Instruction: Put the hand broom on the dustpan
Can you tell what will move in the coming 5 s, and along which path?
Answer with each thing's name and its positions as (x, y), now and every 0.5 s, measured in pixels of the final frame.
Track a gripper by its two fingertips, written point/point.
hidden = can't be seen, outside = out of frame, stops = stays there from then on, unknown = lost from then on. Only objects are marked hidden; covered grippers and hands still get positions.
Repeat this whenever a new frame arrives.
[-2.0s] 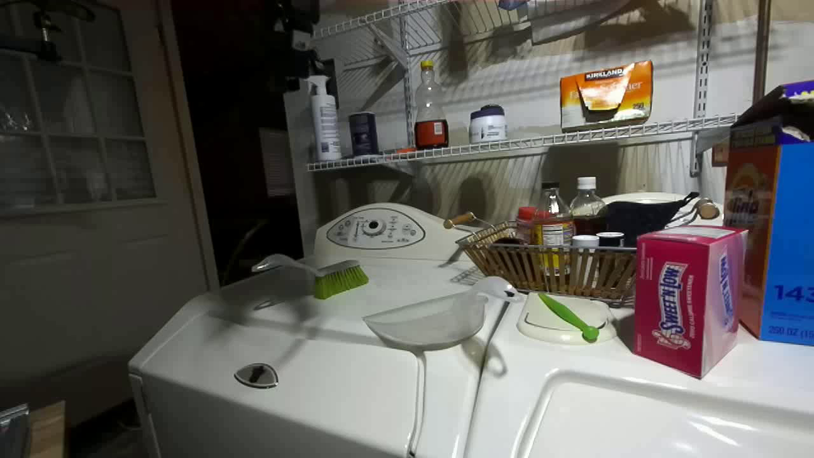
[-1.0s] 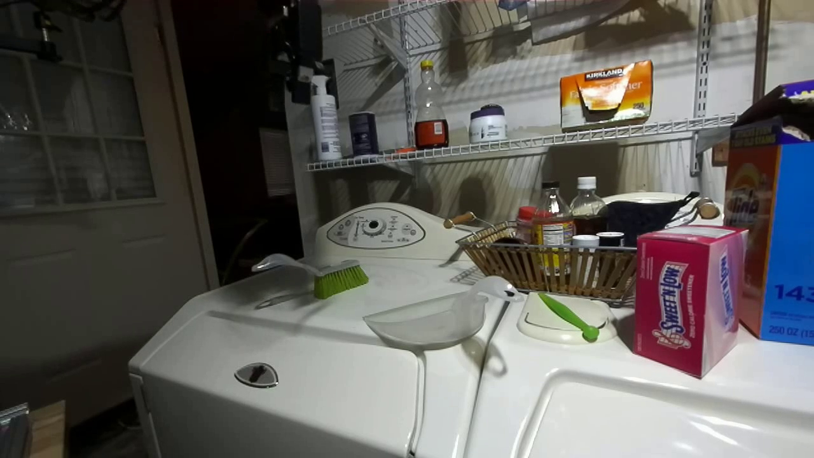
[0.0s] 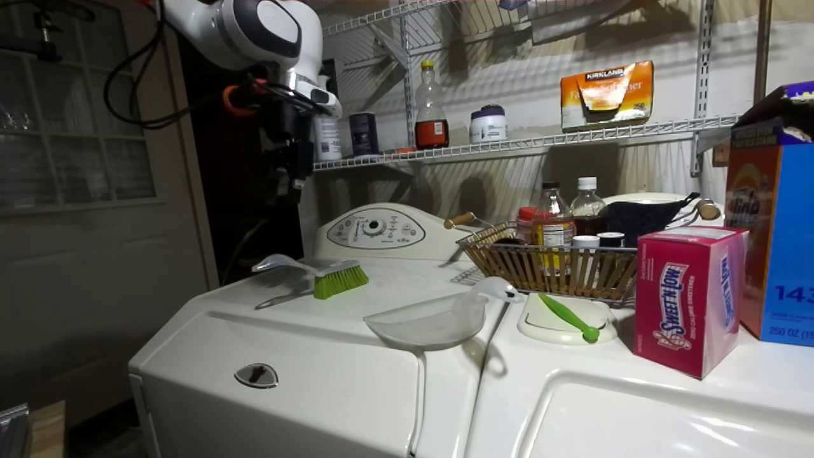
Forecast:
hand broom with green bristles: (318, 275) (318, 275) (318, 275) (318, 275) (318, 275) (323, 274) (305, 239) (303, 210) (303, 182) (343, 183) (410, 195)
gripper: (294, 201)/(273, 204) (297, 210)/(278, 211) (303, 254)/(288, 251) (310, 267)/(295, 263) (315, 274)/(303, 271) (316, 275)/(309, 274) (303, 243)/(295, 244) (307, 186)/(292, 188) (312, 183)/(296, 186) (351, 186)/(332, 188) (423, 205)/(401, 208)

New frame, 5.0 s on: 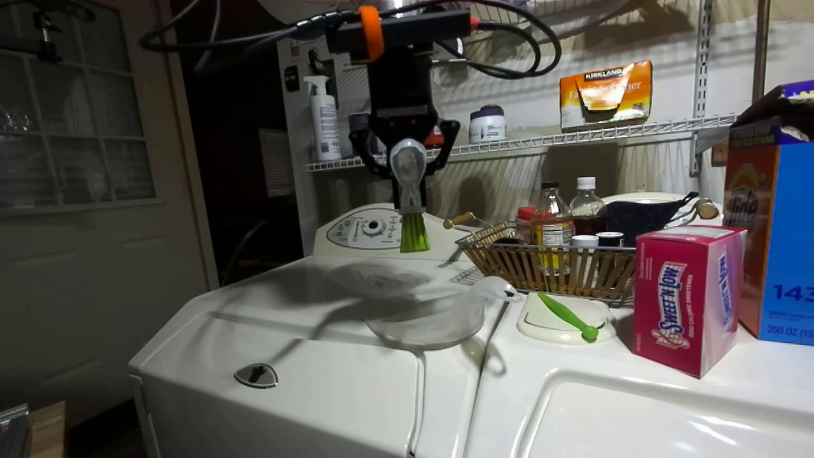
hand broom with green bristles: (410, 195) (417, 202) (425, 229) (436, 259) (444, 274) (451, 283) (455, 290) (459, 286) (462, 289) stops
gripper: (423, 205)/(401, 208) (430, 208)/(408, 210) (439, 231)/(420, 234) (449, 265)/(430, 268) (464, 281)/(445, 285) (465, 290)/(447, 294) (467, 298)/(448, 301) (469, 296)/(451, 300) (476, 293)/(453, 298) (490, 285)/(438, 296) (492, 264)/(433, 275)

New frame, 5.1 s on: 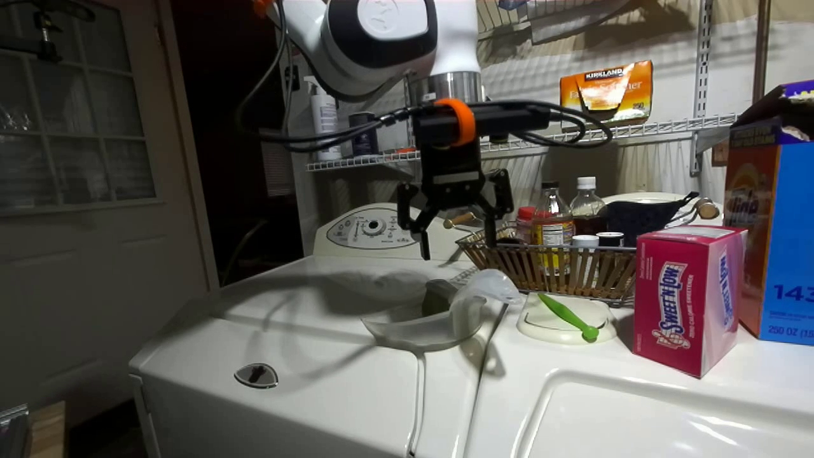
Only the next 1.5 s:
gripper: (490, 250)/(429, 261) (479, 217)/(416, 227) stops

